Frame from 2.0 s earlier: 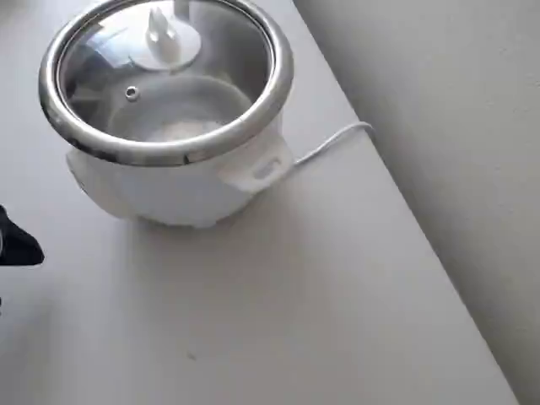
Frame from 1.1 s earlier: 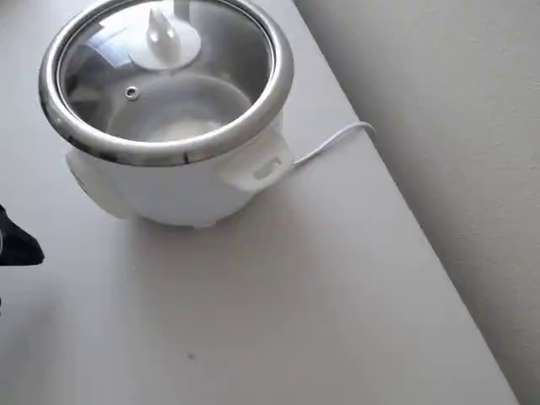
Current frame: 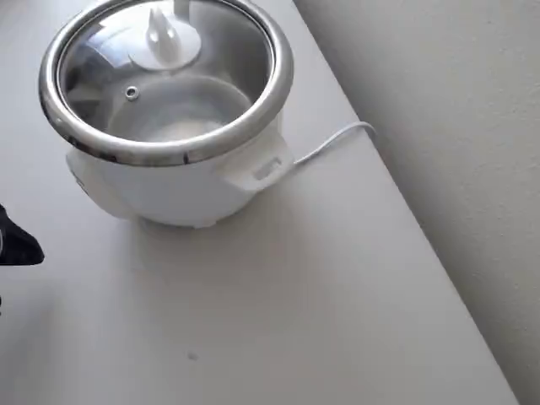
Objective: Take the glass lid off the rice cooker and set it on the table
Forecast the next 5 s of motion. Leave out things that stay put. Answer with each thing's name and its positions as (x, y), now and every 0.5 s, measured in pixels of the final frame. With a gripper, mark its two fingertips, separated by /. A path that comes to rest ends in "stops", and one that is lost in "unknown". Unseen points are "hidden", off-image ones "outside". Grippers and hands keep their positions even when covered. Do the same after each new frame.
glass lid with white handle: (166, 67) (166, 67) (166, 67) (166, 67) (166, 67) (166, 65) (164, 59) (162, 53) (149, 114) (120, 276) (118, 370)
black robot gripper: (43, 256)/(40, 262) (54, 250)/(45, 263) (65, 244)/(49, 265) (89, 167)/(76, 181) (114, 90)/(103, 98) (135, 26)/(126, 30) (143, 18)/(134, 21) (151, 9)/(141, 13) (149, 75)/(137, 79) (132, 252)/(116, 255) (138, 356)/(120, 358)

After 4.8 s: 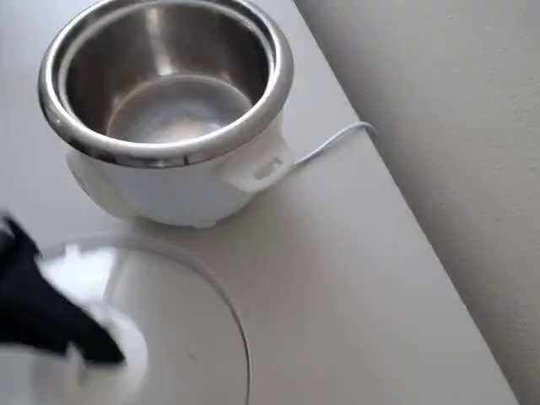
glass lid with white handle: (102, 373) (143, 367) (183, 360) (179, 362) (174, 363) stops
black robot gripper: (122, 359)/(103, 360) (162, 351)/(146, 355) (202, 344)/(189, 350) (148, 305)/(138, 311) (93, 266)/(87, 272) (65, 251)/(61, 257) (55, 252)/(52, 258) (45, 253)/(42, 258) stops

